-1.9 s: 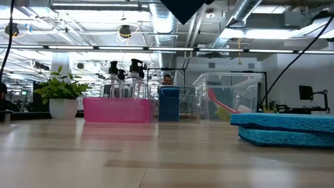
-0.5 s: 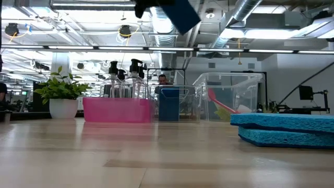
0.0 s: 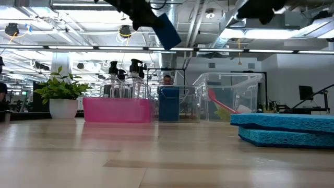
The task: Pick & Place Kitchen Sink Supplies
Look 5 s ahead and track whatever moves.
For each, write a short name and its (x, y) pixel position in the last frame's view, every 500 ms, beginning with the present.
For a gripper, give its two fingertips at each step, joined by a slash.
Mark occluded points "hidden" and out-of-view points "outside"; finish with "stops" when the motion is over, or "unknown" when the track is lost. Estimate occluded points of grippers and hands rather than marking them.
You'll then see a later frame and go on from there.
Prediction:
blue sponge: (166, 32) (167, 51) (170, 65) (171, 78) (172, 87) (171, 90) (171, 93) (172, 94) (173, 95) (171, 96) (170, 97)
robot's left gripper: (163, 27)/(163, 26) (166, 49)/(166, 49) (169, 60)/(169, 60) (171, 75)/(171, 75) (171, 86)/(171, 86) (172, 86)/(172, 86) (170, 89)/(170, 90) (172, 89)/(172, 89) (172, 89)/(172, 89) (173, 90)/(173, 90) (170, 93)/(170, 93)
robot's right gripper: (239, 10)/(238, 14) (226, 34)/(227, 38) (219, 48)/(220, 50) stops

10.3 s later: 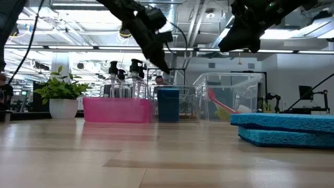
blue sponge: (284, 122) (284, 122) (284, 122) (285, 122) (288, 122) (291, 122) (280, 85) (265, 38) (216, 23) (186, 23) (177, 33)
robot's left gripper: (169, 74)/(169, 74) (172, 40)/(171, 36) (190, 31)/(189, 23) (207, 73)/(218, 58) (218, 106)/(232, 92) (236, 131)/(251, 116) (246, 124)/(247, 123) (245, 45)/(245, 45) (182, 24)/(183, 24) (152, 18)/(152, 18) (160, 30)/(160, 30)
robot's right gripper: (220, 45)/(221, 48) (224, 43)/(224, 47) (259, 49)/(255, 54) (291, 46)/(289, 54) (299, 41)/(296, 49) (298, 40)/(296, 48) (298, 46)/(296, 53) (298, 53)/(295, 60) (307, 45)/(302, 53) (320, 16)/(310, 28) outside

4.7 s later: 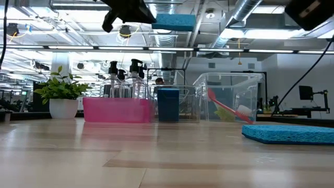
blue sponge: (174, 22) (176, 39) (167, 56) hidden hidden hidden hidden hidden hidden hidden hidden
robot's left gripper: (155, 22)/(155, 22) (159, 40)/(159, 40) (153, 53)/(153, 53) (152, 54)/(155, 52) (157, 52)/(163, 47) (165, 32)/(170, 23) (182, 26)/(185, 13) (227, 54)/(236, 41) (244, 81)/(256, 74) (240, 87)/(253, 79) (247, 80)/(260, 71)
robot's right gripper: outside outside/(279, 9) (268, 13)/(262, 20) (264, 17)/(259, 23) (261, 17)/(257, 23) (254, 16)/(252, 21) outside/(271, 8) outside outside outside outside

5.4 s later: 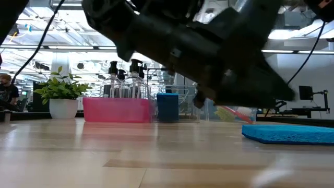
blue sponge: (290, 135) (289, 135) (282, 134) (266, 133) (265, 94) (258, 92) (255, 126) (256, 131) (260, 132) stops
robot's left gripper: (277, 103)/(294, 96) (272, 153)/(291, 151) (266, 164)/(266, 164) (257, 128)/(257, 128) (258, 87)/(258, 87) (254, 63)/(254, 63) (236, 34)/(236, 34) (245, 91)/(255, 87) (236, 114)/(251, 121) (235, 164)/(251, 175) (247, 140)/(248, 140)

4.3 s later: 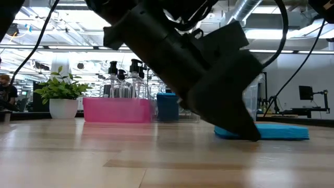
blue sponge: (261, 132) (261, 131) (255, 122) (231, 85) (206, 48) (195, 53) (186, 64) (175, 72) (177, 88) (178, 105) (178, 108)
robot's left gripper: (237, 140)/(251, 150) (245, 154)/(252, 157) (247, 136)/(247, 136) (226, 68)/(227, 68) (206, 32)/(206, 31) (198, 48)/(198, 48) (178, 68)/(178, 68) (176, 71)/(176, 71) (172, 71)/(178, 72) (171, 69)/(183, 70) (178, 2)/outside
robot's right gripper: outside outside outside outside/(333, 1) (311, 0)/(304, 12) (295, 6)/(290, 16) (285, 14)/(282, 23) (282, 17)/(279, 25) (282, 17)/(279, 25) (282, 16)/(279, 24) (290, 16)/(286, 25)

